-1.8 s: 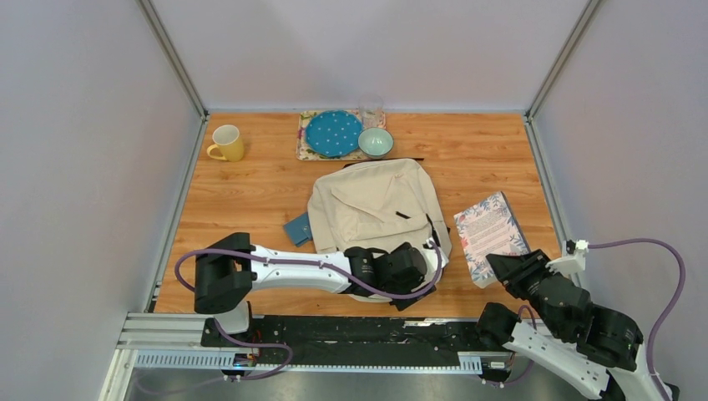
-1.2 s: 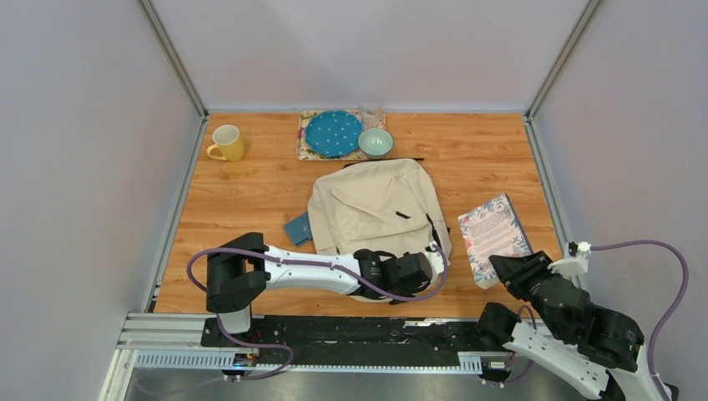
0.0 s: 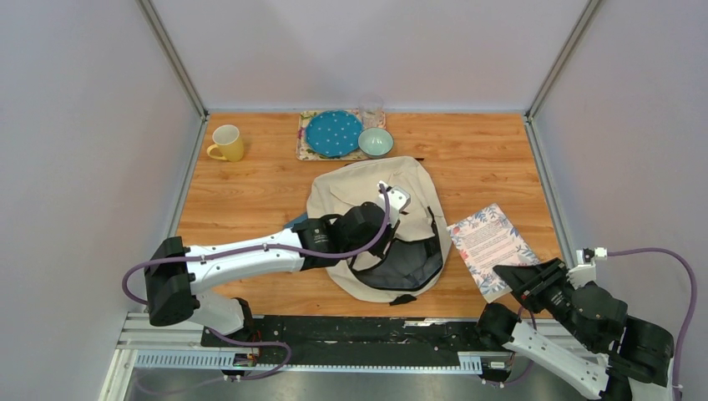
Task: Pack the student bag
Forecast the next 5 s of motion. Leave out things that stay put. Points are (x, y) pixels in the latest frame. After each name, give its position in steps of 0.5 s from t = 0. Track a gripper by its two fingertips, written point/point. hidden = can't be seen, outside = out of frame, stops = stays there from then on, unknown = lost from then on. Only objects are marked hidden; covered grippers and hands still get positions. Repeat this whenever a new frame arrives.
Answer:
floral-covered book: (493, 251) (476, 267) (453, 270) (431, 268) (409, 267) (399, 256) (389, 245) (384, 239) hidden hidden hidden
robot's right gripper: (497, 267)/(499, 271) (484, 280)/(486, 284) (454, 296)/(458, 301) (437, 276)/(438, 281) (414, 273)/(416, 277) (406, 261)/(407, 265) (397, 249)/(398, 254) (383, 240)/(385, 245) (385, 236)/(386, 240) (376, 236)/(378, 240) (370, 244)/(381, 256)

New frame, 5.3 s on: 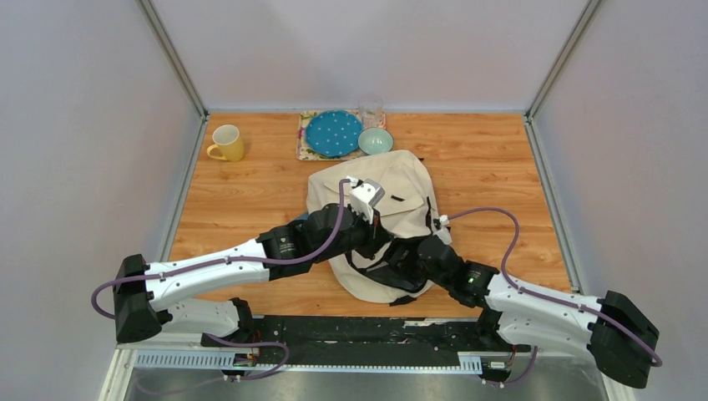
blue wallet: (301, 228) (301, 228) (301, 228) (301, 228) hidden hidden hidden hidden (301, 228) (294, 232) (284, 237)
robot's left gripper: (394, 236)/(394, 236) (395, 238)/(395, 238) (395, 238)/(395, 238) (394, 236)/(394, 236) (392, 238)/(392, 238) (369, 237)/(390, 252) (290, 221)/(316, 223) (280, 236)/(303, 234) (279, 233)/(303, 230) (266, 239)/(289, 230) (253, 252)/(276, 241)
robot's right gripper: (377, 252)/(389, 263) (388, 266)/(391, 268) (382, 255)/(383, 256) (370, 226)/(372, 227) (404, 237)/(409, 242) (453, 253)/(460, 261) (455, 254)/(464, 263) (442, 259)/(452, 267) (441, 261)/(450, 269) (441, 260)/(451, 269) (438, 269)/(445, 275)

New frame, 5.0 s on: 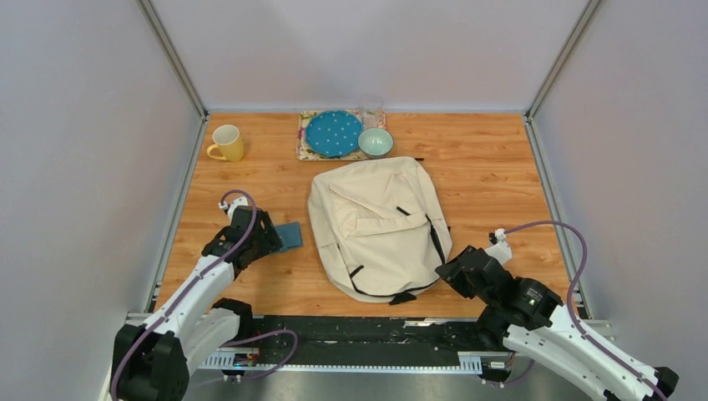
robot's left gripper: (253, 251)/(276, 241) (264, 245)/(287, 235) (281, 249)/(304, 242) (286, 248)/(308, 241) (288, 250)/(310, 244) (290, 250)/(312, 244) stops
robot's right gripper: (438, 269)/(445, 275) (433, 290)/(439, 295) (423, 283)/(429, 289) (427, 284)/(427, 284) (437, 292)/(438, 293) (423, 284)/(428, 288) (423, 282)/(426, 285) (421, 279)/(425, 283) (416, 280)/(420, 285) (415, 276)/(416, 279) (417, 276)/(417, 276)

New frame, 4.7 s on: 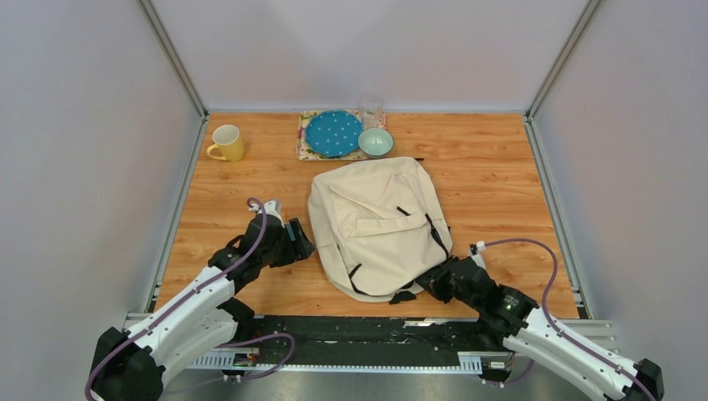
robot's left gripper: (292, 254)/(314, 247) (293, 253)/(314, 247) (293, 255)/(314, 248) (303, 252)/(322, 245) (316, 256)/(335, 251) (332, 263)/(350, 260) (319, 265)/(339, 261) (325, 268)/(344, 264) (336, 269)/(344, 267) stops
robot's right gripper: (415, 276)/(416, 278) (421, 281)/(421, 281) (436, 291)/(436, 291) (448, 276)/(453, 281) (425, 280)/(429, 282) (420, 264)/(427, 268) (403, 267)/(410, 271) (373, 277)/(384, 282) (359, 274)/(371, 279) (363, 276)/(365, 277) (360, 271)/(369, 274)

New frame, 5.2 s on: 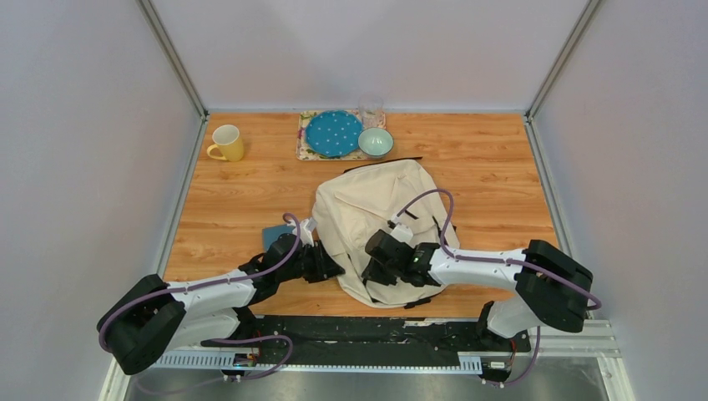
robot's left gripper: (341, 271)/(344, 270) (342, 270)/(342, 270) (339, 266)/(339, 266) (333, 262)/(334, 262) (328, 266)/(343, 266) (338, 290)/(354, 285) (347, 284)/(362, 277) (352, 280)/(352, 280) (342, 275)/(342, 275) (328, 270)/(328, 270) (313, 272)/(325, 269)
robot's right gripper: (363, 274)/(366, 275) (368, 278)/(368, 278) (380, 290)/(380, 290) (388, 294)/(388, 294) (389, 294)/(389, 294) (388, 293)/(388, 293) (387, 294)/(387, 294) (389, 295)/(389, 295) (400, 293)/(400, 293) (411, 293)/(411, 293) (413, 292)/(413, 292)

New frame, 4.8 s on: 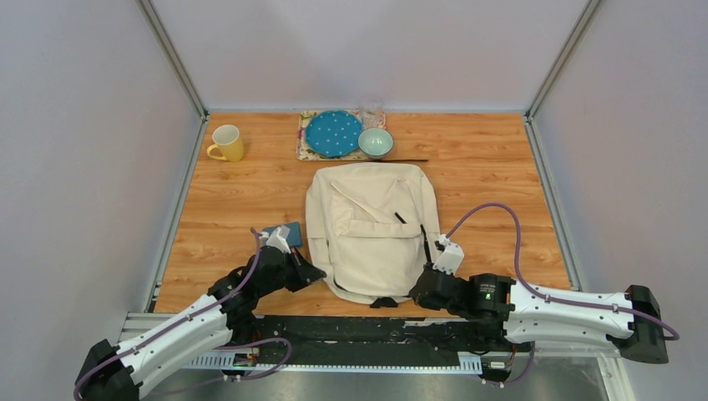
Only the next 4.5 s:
robot's left gripper: (323, 272)/(323, 272) (306, 270)/(324, 267) (322, 286)/(339, 282) (338, 284)/(353, 278) (329, 276)/(329, 276) (320, 272)/(321, 271) (324, 260)/(347, 269) (376, 284)/(390, 309) (395, 287)/(405, 308) (397, 300)/(397, 300)
robot's right gripper: (412, 292)/(412, 292) (413, 292)/(413, 292) (413, 292)/(413, 292) (411, 291)/(411, 291) (414, 286)/(414, 286) (431, 276)/(431, 276) (427, 273)/(427, 273) stops

